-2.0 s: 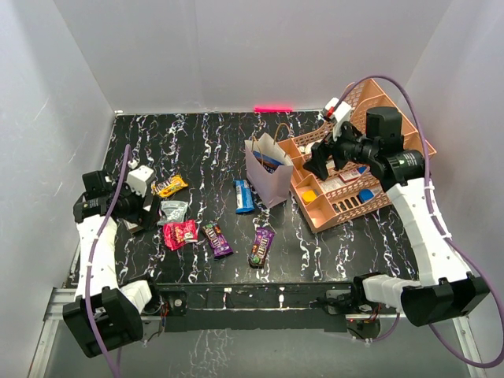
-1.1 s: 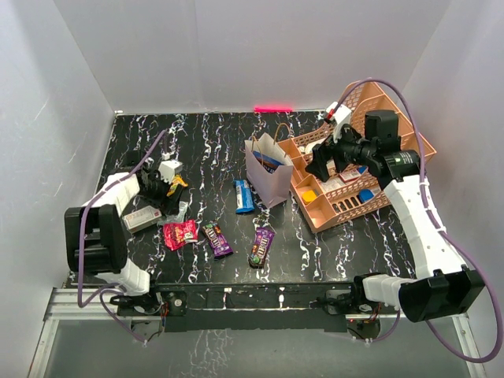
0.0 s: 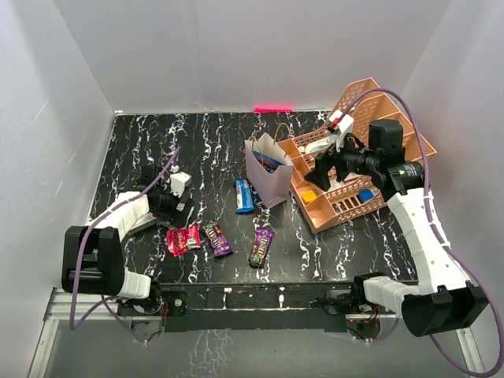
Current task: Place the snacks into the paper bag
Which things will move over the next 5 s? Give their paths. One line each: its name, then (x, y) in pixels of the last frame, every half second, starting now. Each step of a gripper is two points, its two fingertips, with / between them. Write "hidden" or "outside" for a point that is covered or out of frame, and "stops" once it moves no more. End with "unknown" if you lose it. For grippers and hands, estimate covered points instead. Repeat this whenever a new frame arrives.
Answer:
silver snack packet: (179, 215) (180, 215) (180, 215) (180, 215) (182, 215) (188, 215) (199, 196) (202, 186) (202, 183) (205, 182) (234, 162)
robot's left gripper: (164, 213)/(185, 224) (166, 213)/(187, 224) (165, 207)/(185, 218) (166, 211)/(184, 221) (172, 214)/(181, 220) (179, 217)/(184, 222) (192, 203)/(195, 208) (196, 187)/(199, 194) (199, 190)/(202, 196) (198, 188)/(203, 199) (184, 181)/(199, 201)
robot's right gripper: (305, 176)/(323, 156) (304, 176)/(322, 157) (304, 178)/(322, 158) (303, 179)/(320, 160) (292, 168)/(306, 147) (262, 174)/(271, 149) (230, 199)/(233, 174) (210, 196)/(221, 177) (207, 190)/(213, 181) (209, 185)/(209, 184) (237, 168)/(238, 167)

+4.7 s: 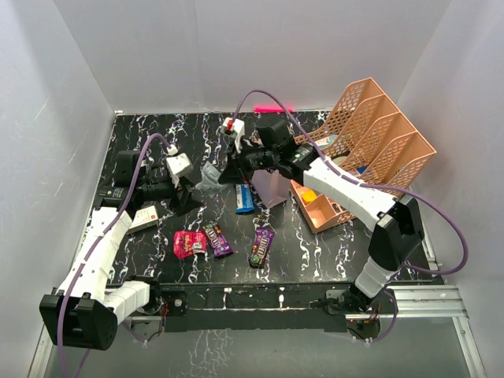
silver snack packet: (210, 179) (253, 148) (274, 137) (273, 141) (269, 147) (267, 150) hidden hidden hidden hidden hidden
robot's left gripper: (194, 185)/(203, 203) (170, 175)/(190, 193) (165, 173)/(186, 190) (164, 172)/(186, 189) (164, 173)/(186, 190) (164, 173)/(186, 191) (158, 174)/(182, 191) (164, 189)/(184, 206) (177, 224)/(185, 248) (188, 232)/(190, 257) (189, 236)/(191, 253)
robot's right gripper: (218, 180)/(219, 178) (264, 150)/(264, 148) (283, 142)/(284, 140) (279, 148)/(280, 147) (273, 149)/(274, 148) (272, 152)/(275, 149) (268, 152)/(273, 146) (280, 158)/(292, 142) (289, 160)/(303, 145) (294, 161)/(308, 145) (293, 161)/(308, 146)

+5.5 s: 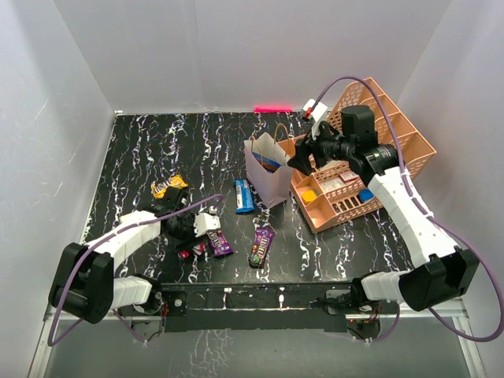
red snack packet: (191, 246) (192, 240) (199, 217) (207, 196) (210, 190) (211, 190) (219, 183) (260, 145) (276, 142) (271, 157) (267, 161)
robot's left gripper: (188, 239)/(190, 249) (186, 240)/(188, 248) (198, 205)/(202, 215) (205, 185)/(210, 195) (208, 184)/(212, 195) (208, 182)/(213, 193) (191, 171)/(206, 196) (167, 165)/(190, 185) stops
robot's right gripper: (288, 162)/(300, 146) (279, 162)/(288, 144) (244, 169)/(251, 152) (225, 173)/(233, 161) (214, 185)/(221, 177) (214, 183)/(215, 182) (225, 177)/(226, 175) (270, 141)/(271, 139) (284, 139)/(286, 137) (275, 152)/(276, 150) (269, 159)/(270, 157)

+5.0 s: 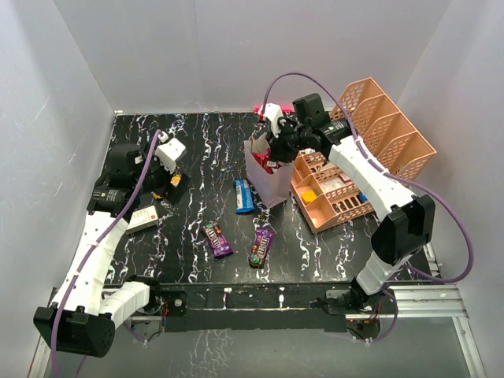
robot's left gripper: (165, 166)/(188, 186) (165, 168)/(188, 188) (163, 169)/(186, 189) (153, 169)/(179, 185) (148, 171)/(175, 184) (152, 180)/(175, 192) (154, 181)/(173, 194) (160, 180)/(175, 193) (161, 184)/(172, 195) (164, 190)/(171, 196) (168, 191)/(174, 196)
robot's right gripper: (269, 158)/(270, 156) (267, 162)/(269, 159) (266, 163)/(268, 160) (264, 165)/(268, 158) (264, 161)/(275, 145) (275, 164)/(291, 140) (282, 166)/(299, 144) (282, 168)/(299, 146) (282, 168)/(298, 147) (282, 170)/(298, 149) (280, 171)/(295, 150)

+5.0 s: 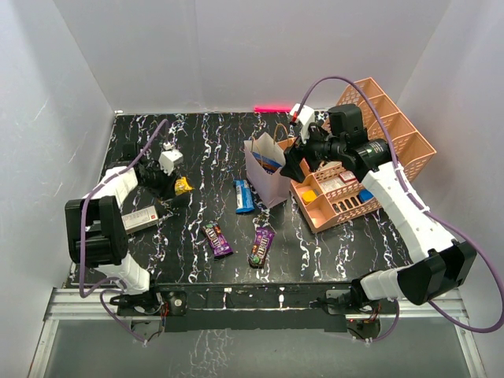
yellow candy packet: (176, 187) (183, 172) (186, 162) (188, 169) (193, 175) (198, 176) (220, 149) (267, 129) (274, 139) (269, 157) (269, 160)
robot's left gripper: (169, 191)/(175, 196) (177, 178)/(183, 183) (179, 163)/(186, 170) (183, 166)/(189, 172) (186, 171)/(192, 177) (180, 170)/(194, 186) (170, 170)/(190, 188) (165, 169)/(187, 186) stops
robot's right gripper: (280, 172)/(295, 150) (251, 155)/(262, 132) (206, 168)/(217, 148) (195, 169)/(206, 156) (197, 167)/(199, 165) (202, 167)/(203, 165) (231, 139)/(232, 137) (282, 119)/(283, 117) (283, 131)/(285, 129) (276, 140)/(277, 137) (277, 140)/(277, 138)

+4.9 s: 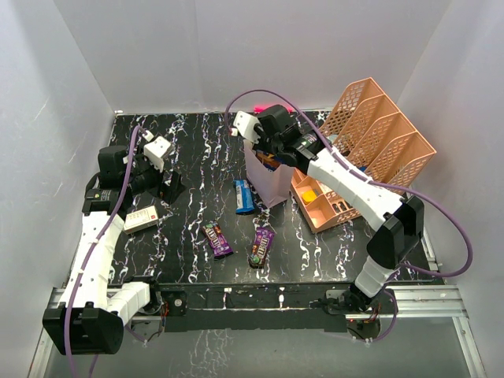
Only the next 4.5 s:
yellow candy packet: (269, 160) (270, 162) (270, 164) (270, 167) stops
robot's left gripper: (164, 169)/(187, 186) (164, 169)/(187, 186) (164, 169)/(186, 186) (164, 169)/(186, 187) (162, 172)/(185, 189) (158, 182)/(181, 197) (183, 201)/(197, 217) (199, 219)/(208, 230) (203, 225)/(209, 231) (206, 229)/(208, 231)
robot's right gripper: (277, 139)/(278, 137) (276, 143)/(277, 141) (274, 147)/(276, 143) (274, 149)/(277, 143) (276, 146)/(282, 135) (286, 153)/(303, 131) (311, 158)/(334, 139) (309, 163)/(331, 143) stops

